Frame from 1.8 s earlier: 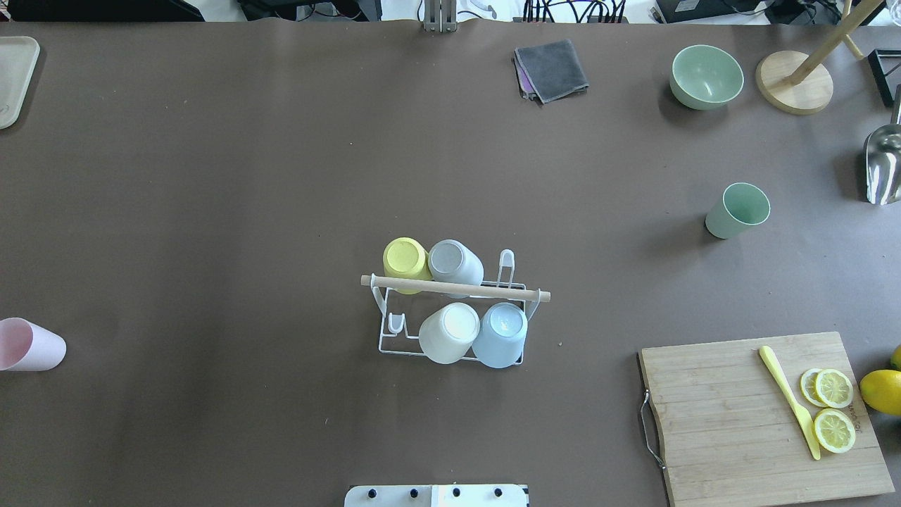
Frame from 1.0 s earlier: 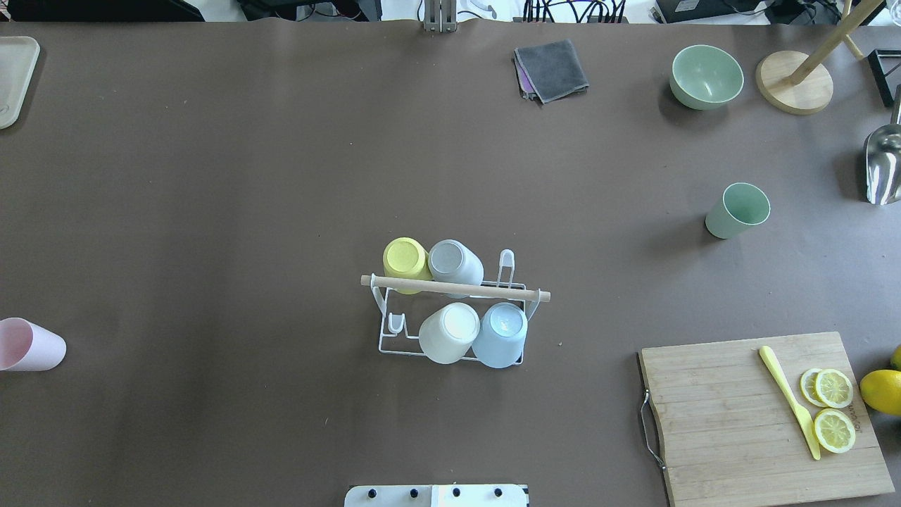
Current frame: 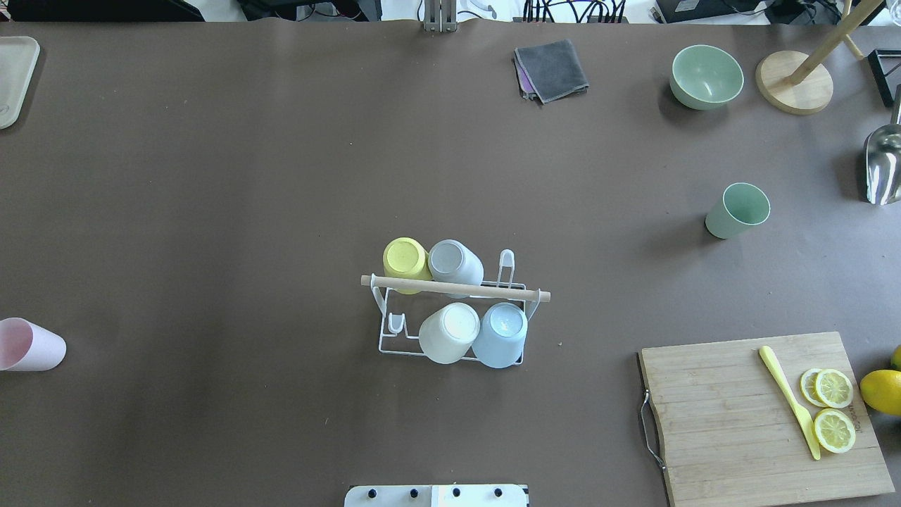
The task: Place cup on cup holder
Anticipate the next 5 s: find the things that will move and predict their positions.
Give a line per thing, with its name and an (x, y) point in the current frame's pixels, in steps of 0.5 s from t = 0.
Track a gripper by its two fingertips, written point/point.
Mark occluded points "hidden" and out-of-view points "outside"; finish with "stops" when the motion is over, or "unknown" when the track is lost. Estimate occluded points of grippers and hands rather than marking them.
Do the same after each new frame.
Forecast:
robot's left gripper: outside outside outside outside outside outside/(18, 289) (36, 296)/(53, 347) (37, 324)/(48, 377) (34, 326)/(41, 381) (36, 308)/(36, 363) (41, 313)/(40, 367)

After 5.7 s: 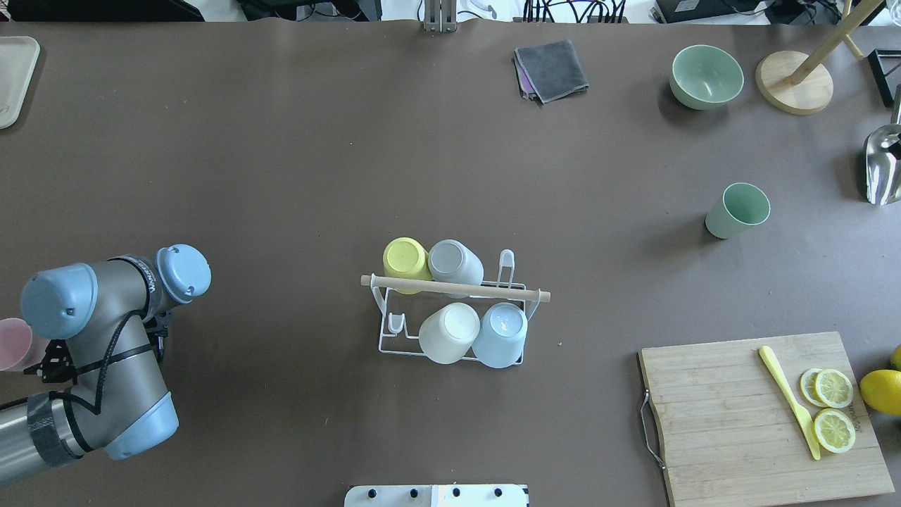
pink cup: (28, 345) (28, 345) (28, 345) hidden hidden hidden hidden hidden hidden (8, 249) (30, 210)
robot's left gripper: (30, 317)/(28, 372) (17, 323)/(15, 377) (6, 328)/(3, 382) (2, 329)/outside (4, 328)/(1, 382) (1, 329)/outside outside outside outside outside (17, 188)/(26, 232)
robot's right gripper: (883, 154)/outside (822, 164)/(871, 136) (782, 172)/(825, 134) (755, 177)/(795, 136) (716, 172)/(752, 132) (719, 192)/(748, 149) (728, 204)/(747, 160) (717, 192)/(725, 145) (711, 211)/(711, 165) (715, 218)/(714, 174) (716, 223)/(716, 180)

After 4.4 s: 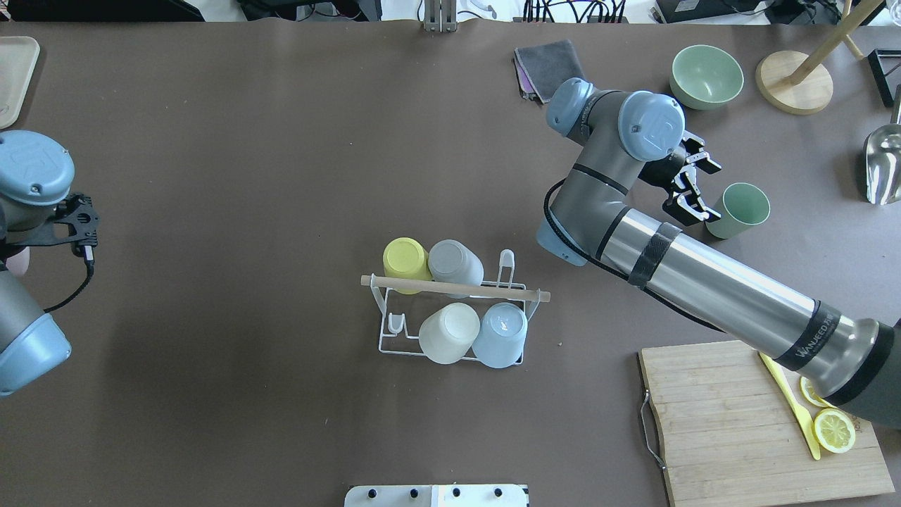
pink cup: (4, 256) (27, 214) (44, 188) (30, 155) (74, 142) (113, 122) (138, 109) (153, 100) (201, 138) (256, 187) (315, 247)
green cup: (738, 211) (738, 211) (738, 211) (738, 211) (738, 211) (738, 211) (738, 211) (738, 211) (742, 208) (748, 203) (755, 196)
robot's left gripper: outside (10, 195)/(18, 238) (14, 151)/(28, 197) (17, 131)/(35, 179) (65, 126)/(91, 169) (106, 104)/(133, 146) (143, 96)/(168, 137) (153, 87)/(178, 129) (179, 67)/(206, 113) (278, 142)/(296, 192) (365, 257)/(372, 314)
robot's right gripper: (714, 217)/(713, 173) (716, 222)/(715, 179) (721, 223)/(719, 181) (731, 228)/(728, 186) (742, 234)/(738, 192) (745, 235)/(741, 194) (745, 235)/(741, 194) (743, 237)/(740, 196) (741, 240)/(738, 201) (744, 235)/(740, 204) (762, 213)/(759, 180)

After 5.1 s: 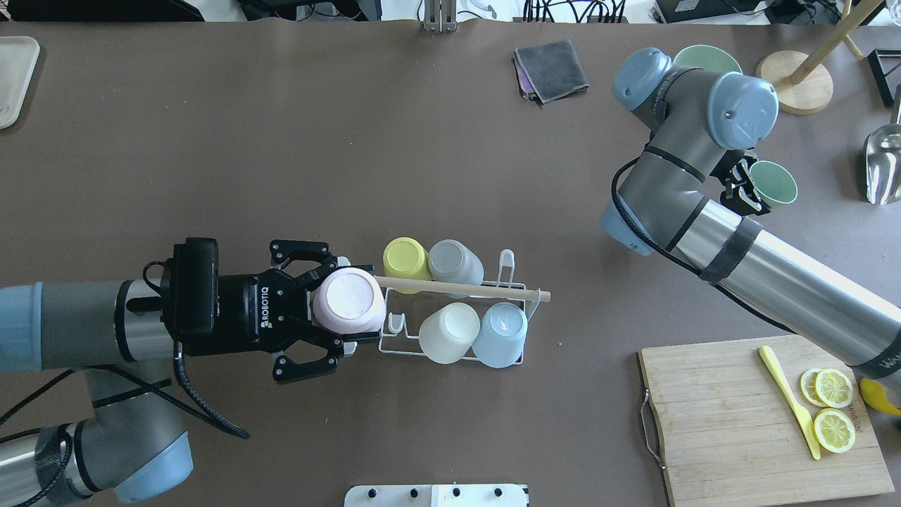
pink cup: (346, 301) (368, 315) (372, 320) (380, 325) (392, 333) (396, 338) (395, 341) (395, 343) (399, 343) (399, 339) (397, 332)
green cup: (762, 187) (753, 177) hidden (667, 159) (627, 136) (591, 136) (560, 152) (533, 175) (522, 206) (513, 219) (507, 235)
robot's left gripper: (377, 272)/(382, 329) (397, 284)/(400, 343) (401, 290)/(403, 345) (413, 306)/(414, 359) (424, 306)/(424, 357) (419, 308)/(419, 359) (419, 311)/(418, 361) (421, 316)/(421, 366) (425, 316)/(425, 367) (425, 313)/(425, 363) (423, 304)/(424, 354)
robot's right gripper: (761, 211)/(758, 177) (741, 195)/(743, 160) (689, 190)/(692, 156) (624, 166)/(631, 133) (605, 153)/(614, 120) (595, 144)/(605, 109) (560, 156)/(571, 121) (518, 200)/(530, 164) (509, 227)/(520, 190) (498, 242)/(511, 203) (490, 260)/(503, 220)

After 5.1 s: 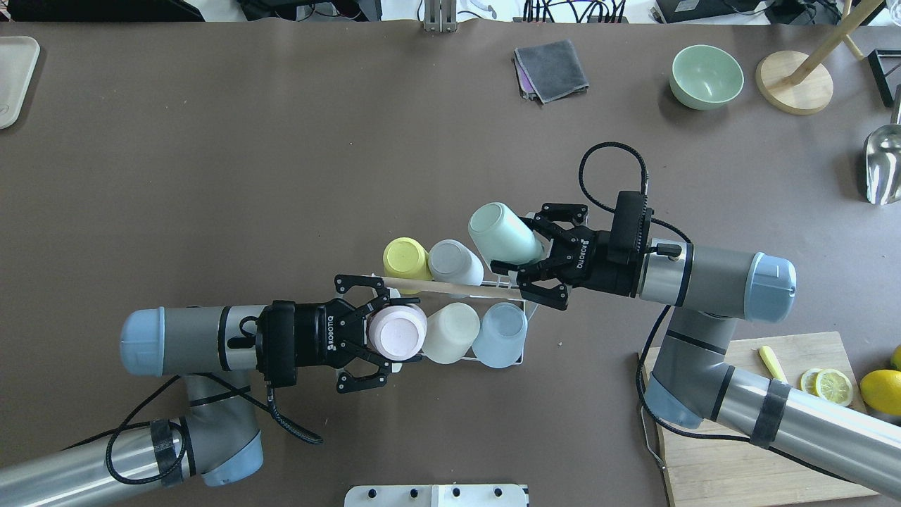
green cup: (505, 238) (512, 245) (519, 252) (510, 267) stops
robot's left gripper: (423, 303)/(424, 354) (420, 300)/(422, 350) (417, 296)/(420, 351) (413, 291)/(417, 357) (413, 288)/(417, 354) (404, 257)/(411, 325) (374, 202)/(386, 267) (307, 165)/(327, 222) (203, 153)/(232, 203) (152, 164)/(194, 204) (57, 149)/(112, 175)
robot's right gripper: (490, 261)/(503, 221) (492, 269)/(504, 228) (500, 273)/(512, 231) (509, 290)/(524, 234) (517, 286)/(532, 231) (584, 279)/(592, 223) (685, 278)/(692, 229) (755, 248)/(775, 216) (824, 212)/(862, 192) outside outside

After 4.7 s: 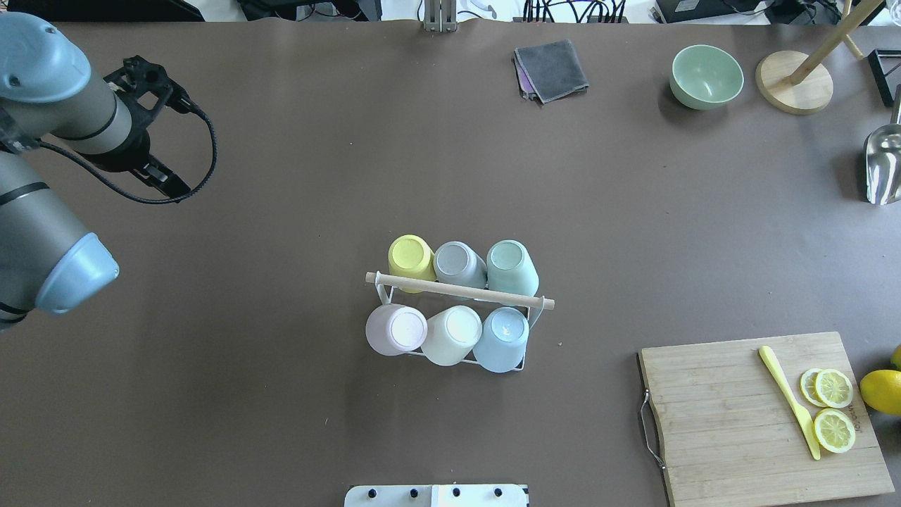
robot's left gripper: (130, 161)/(177, 195) outside/(41, 162) outside outside outside outside outside stops

